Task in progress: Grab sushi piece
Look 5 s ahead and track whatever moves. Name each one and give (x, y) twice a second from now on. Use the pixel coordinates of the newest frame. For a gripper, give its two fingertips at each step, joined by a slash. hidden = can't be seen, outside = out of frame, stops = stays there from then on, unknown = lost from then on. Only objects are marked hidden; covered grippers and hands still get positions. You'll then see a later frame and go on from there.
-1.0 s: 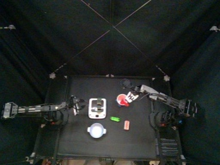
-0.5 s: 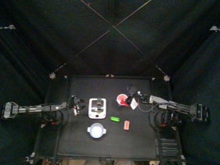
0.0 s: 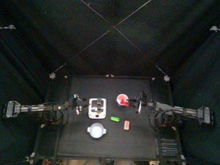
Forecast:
robot's left gripper: (89, 100)/(90, 107) (96, 97)/(97, 103) (100, 93)/(103, 98) (103, 92)/(107, 97) (96, 91)/(100, 96) (101, 94)/(103, 100) (99, 94)/(102, 100) (99, 94)/(105, 98) (98, 96)/(104, 98) (98, 98)/(104, 100) (98, 98)/(105, 100)
robot's right gripper: (126, 104)/(128, 99) (127, 109)/(128, 104) (129, 114)/(129, 109) stops

